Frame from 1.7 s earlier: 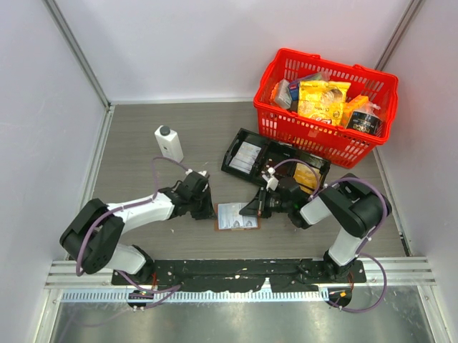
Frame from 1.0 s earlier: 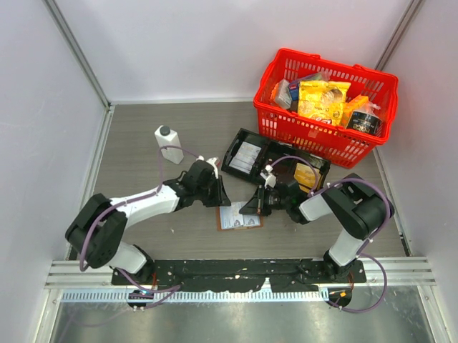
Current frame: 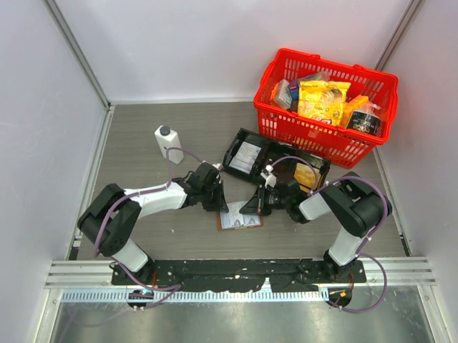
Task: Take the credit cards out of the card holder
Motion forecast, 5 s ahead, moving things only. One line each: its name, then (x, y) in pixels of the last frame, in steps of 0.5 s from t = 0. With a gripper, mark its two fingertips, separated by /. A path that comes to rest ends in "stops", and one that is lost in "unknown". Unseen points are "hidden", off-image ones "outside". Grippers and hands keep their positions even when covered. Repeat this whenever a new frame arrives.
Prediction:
white credit card: (231, 215) (233, 215) (234, 214) (234, 214) (236, 214) (239, 214) (245, 212) (254, 192) (245, 188) (241, 192) (242, 192)
robot's left gripper: (227, 210)/(227, 210) (227, 210)/(227, 210) (227, 210)/(227, 210) (227, 210)/(227, 210) (227, 210)/(227, 210) (227, 210)/(227, 210) (228, 210)/(228, 210) (218, 206)/(222, 206) (216, 165)/(229, 179) (225, 181)/(229, 191) (232, 191)/(232, 191)
robot's right gripper: (241, 211)/(241, 211) (242, 211)/(243, 211) (243, 211)/(243, 212) (241, 211)/(242, 212) (243, 210)/(243, 210) (243, 210)/(246, 211) (246, 208)/(246, 208) (258, 187)/(258, 187) (247, 180)/(247, 180) (242, 188)/(242, 188) (241, 189)/(241, 189)

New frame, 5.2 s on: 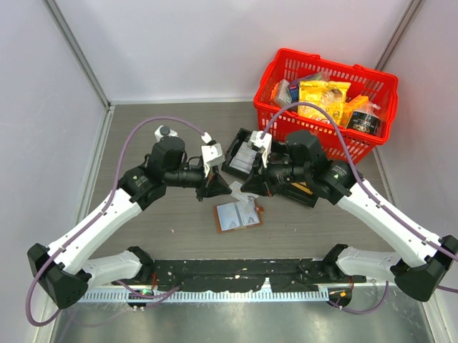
white credit card: (243, 192) (235, 176) (235, 165) (235, 162) (248, 147) (248, 145) (246, 150) (246, 154) stops
robot's left gripper: (232, 191)/(232, 191) (226, 179)/(226, 179) (226, 169)/(226, 169) (222, 167)/(226, 169) (152, 157)/(177, 148) (139, 161)/(166, 153) (142, 162)/(170, 155) (147, 162)/(174, 157) (154, 163)/(181, 160) (161, 177)/(187, 176) (164, 178)/(189, 177)
robot's right gripper: (241, 189)/(242, 187) (247, 171)/(254, 165) (245, 167)/(247, 162) (244, 163)/(244, 163) (254, 148)/(254, 148) (256, 145)/(256, 145) (245, 150)/(246, 151) (249, 150)/(259, 154) (232, 195)/(246, 190) (225, 224)/(237, 215) (225, 225)/(238, 216)

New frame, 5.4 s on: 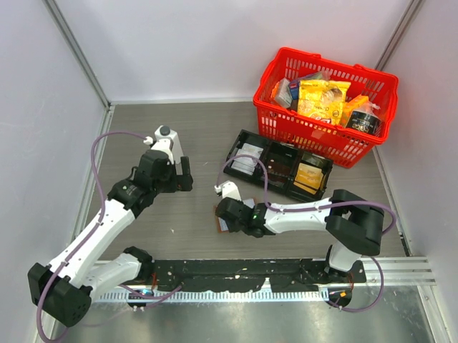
white credit card: (248, 213) hidden hidden (247, 215) (245, 216) (239, 217) stops
robot's left gripper: (167, 180)/(192, 179) (193, 192)/(214, 191) (223, 204)/(236, 199) (230, 208)/(243, 203) (237, 212)/(244, 209) (249, 206)/(256, 204) (258, 211)/(265, 210) (236, 193)/(244, 192) (230, 212)/(235, 212) (230, 215)/(232, 215) (230, 215)/(232, 215)
robot's right gripper: (230, 220)/(235, 217) (239, 216)/(242, 215) (238, 218)/(241, 218) (239, 219)/(241, 219) (238, 217)/(247, 216) (259, 201)/(271, 200) (264, 200)/(273, 199) (253, 207)/(261, 206) (247, 210)/(252, 211) (244, 212)/(248, 213) (244, 215)/(246, 215)

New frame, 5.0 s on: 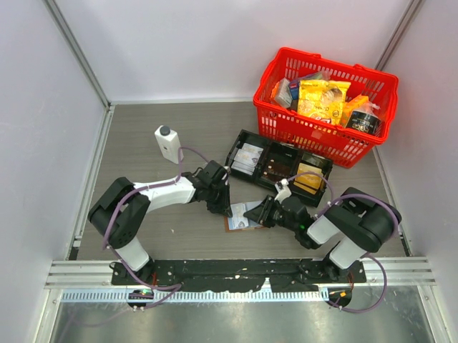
white credit card: (238, 217) (240, 217) (242, 217) (242, 217) (242, 217) (244, 216) stops
robot's left gripper: (230, 215)/(232, 215) (232, 216)/(232, 216) (234, 216)/(234, 216) (234, 216)/(234, 216) (234, 216)/(234, 216) (234, 216)/(234, 216) (235, 215)/(235, 215) (234, 217)/(239, 217) stops
robot's right gripper: (244, 214)/(246, 215) (247, 215)/(248, 215) (249, 215)/(250, 215) (251, 215)/(251, 215) (249, 215)/(251, 216) (250, 215)/(250, 215) stops

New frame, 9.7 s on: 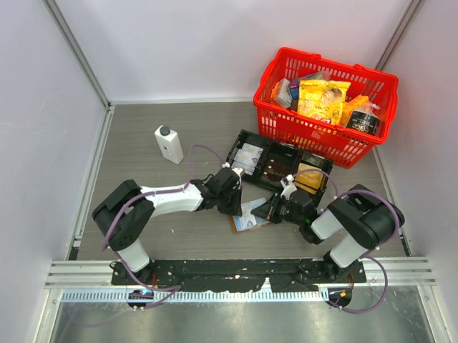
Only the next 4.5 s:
brown card holder: (250, 215) (252, 216) (253, 216) (253, 216) (251, 216) (240, 219) stops
white credit card: (247, 215) (250, 215) (256, 213) (261, 209) (265, 204) (266, 188) (255, 183) (252, 184) (250, 175) (243, 155)
robot's left gripper: (240, 215)/(241, 215) (240, 216)/(240, 216) (240, 216)/(240, 216) (240, 216)/(240, 216) (239, 216)/(240, 216) (223, 196)/(240, 199) (239, 180)/(246, 185) (248, 177)/(249, 178) (246, 168)/(246, 168) (239, 148)/(239, 148)
robot's right gripper: (252, 212)/(252, 212) (257, 211)/(257, 211) (260, 209)/(263, 210) (258, 209)/(259, 209) (270, 199)/(270, 199) (269, 181)/(269, 181) (257, 176)/(257, 176) (253, 178)/(253, 178) (263, 173)/(275, 169) (286, 173)/(303, 170)

